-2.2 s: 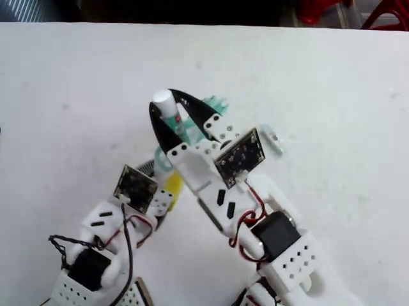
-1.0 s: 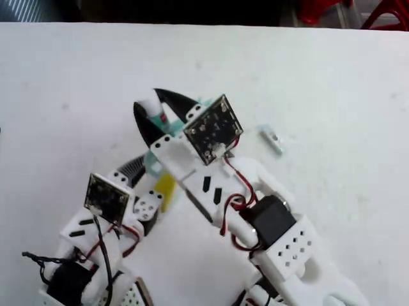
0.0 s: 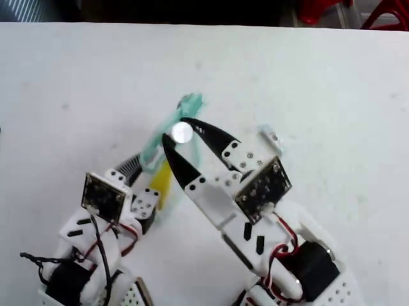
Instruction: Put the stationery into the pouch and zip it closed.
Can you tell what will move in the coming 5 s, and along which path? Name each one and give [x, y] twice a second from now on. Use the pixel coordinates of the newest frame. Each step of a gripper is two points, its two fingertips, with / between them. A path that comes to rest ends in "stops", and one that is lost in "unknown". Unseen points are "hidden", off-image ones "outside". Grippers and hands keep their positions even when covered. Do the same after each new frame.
light blue eraser: [272, 140] [272, 140] [272, 140] [272, 140] hidden hidden hidden [272, 140] [271, 142] [270, 145] [269, 149]
left gripper: [154, 150]/[168, 159] [152, 147]/[176, 164] [154, 149]/[182, 165] [156, 151]/[184, 162] [157, 152]/[187, 161] stops
right gripper: [164, 133]/[180, 119] [155, 127]/[172, 115] [152, 123]/[172, 108] [177, 112]/[210, 89] [257, 87]/[294, 81] [259, 127]/[288, 121] [260, 132]/[286, 127] [262, 138]/[284, 132] [262, 141]/[282, 136] [262, 143]/[280, 139] [261, 145]/[278, 142]

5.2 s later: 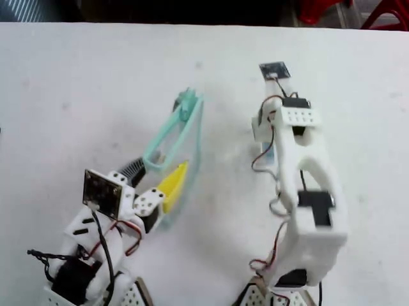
light blue eraser: [269, 150] [282, 148] [294, 145] [297, 137] [244, 103] [208, 99] [181, 105] [153, 111] [169, 130] [169, 135] hidden
teal mesh zipper pouch: [174, 155] [170, 155] [166, 154] [169, 155] stops
left gripper: [157, 153]/[189, 161] [152, 148]/[183, 155] [146, 143]/[178, 148] [150, 144]/[182, 151] [152, 145]/[183, 152] [152, 146]/[184, 152] stops
right gripper: [261, 146]/[277, 143] [274, 142]/[289, 140] [286, 138]/[300, 137] [289, 129]/[304, 128] [229, 90]/[247, 81] [192, 88]/[210, 77] [165, 96]/[181, 86] [138, 105]/[153, 94] [153, 126]/[168, 114] [154, 132]/[168, 120] [152, 131]/[169, 116]

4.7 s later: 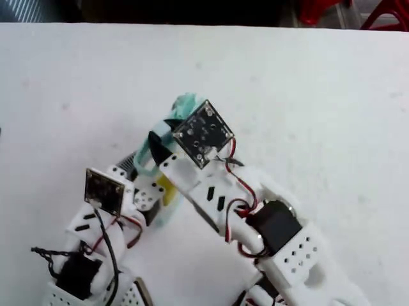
right gripper: [151, 131]/[164, 119] [153, 131]/[172, 113] [163, 117]/[182, 105] [173, 104]/[192, 98] [180, 99]/[197, 95] [174, 116]/[187, 110] [172, 106]/[185, 102] [169, 96]/[184, 93] [174, 100]/[185, 96] [161, 103]/[169, 100] [135, 131]/[142, 127]

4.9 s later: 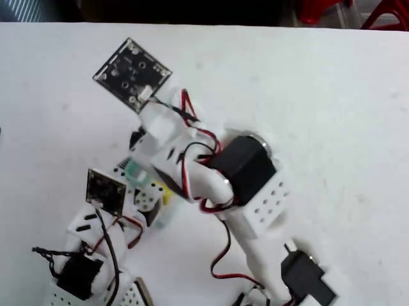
teal mesh zipper pouch: [167, 159] [168, 159] [174, 161] [191, 167] [202, 174] [202, 172] [197, 165] [193, 160] [190, 159] stops
left gripper: [151, 146]/[181, 152] [152, 146]/[182, 152] [158, 148]/[186, 155] [179, 158]/[201, 172] [197, 172]/[211, 189] [197, 171]/[204, 185] [189, 165]/[197, 176] [182, 160]/[191, 169] [176, 157]/[187, 165] stops
right gripper: [136, 131]/[143, 127] [133, 129]/[140, 126] [147, 131]/[154, 128] [184, 142]/[190, 139] [202, 152]/[207, 149] [205, 142]/[211, 139] [222, 145]/[231, 141] [224, 152]/[239, 143] [201, 160]/[229, 135] [200, 156]/[233, 131] [203, 152]/[231, 131]

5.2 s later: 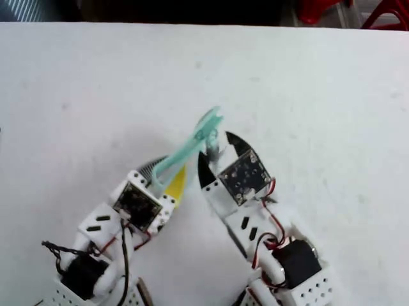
teal mesh zipper pouch: [189, 158] [189, 158] [186, 158] [178, 154] [183, 145] [185, 146] [186, 148] [188, 147] [190, 145] [193, 143] [179, 149]
left gripper: [174, 156]/[186, 164] [174, 156]/[186, 164] [170, 155]/[187, 164] [155, 154]/[191, 162] [156, 155]/[187, 167] [162, 157]/[187, 164] [167, 158]/[188, 162] [168, 158]/[187, 161] [168, 158]/[187, 162] [169, 158]/[186, 162] [164, 160]/[182, 162]
right gripper: [200, 151]/[226, 131] [196, 153]/[213, 144] [198, 147]/[213, 139] [205, 113]/[213, 109] [206, 89]/[215, 85] [199, 100]/[208, 96] [192, 111]/[200, 107] [180, 134]/[187, 129] [167, 159]/[173, 154] [154, 184]/[158, 178] [188, 144]/[195, 140]

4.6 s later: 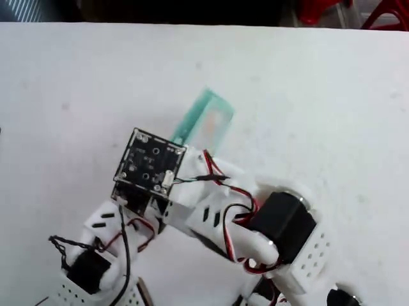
teal mesh zipper pouch: [193, 143] [176, 150] [180, 148] [181, 167] [204, 155] [206, 152] [197, 152] [197, 149] [194, 156] [193, 177] [184, 184]
left gripper: [169, 158]/[186, 162] [162, 160]/[181, 162] [152, 166]/[182, 170] [160, 160]/[199, 169] [185, 165]/[208, 176] [181, 163]/[199, 169] [173, 163]/[194, 169] [174, 164]/[193, 170] [170, 170]/[193, 177] [162, 170]/[195, 182] [160, 166]/[191, 176]
right gripper: [151, 189]/[155, 183] [197, 133]/[205, 129] [214, 108]/[223, 105] [216, 107]/[224, 104] [241, 103]/[249, 100] [237, 110]/[245, 106] [198, 128]/[206, 124] [165, 186]/[169, 180] [190, 169]/[197, 164] [203, 160]/[211, 155] [201, 161]/[208, 157]

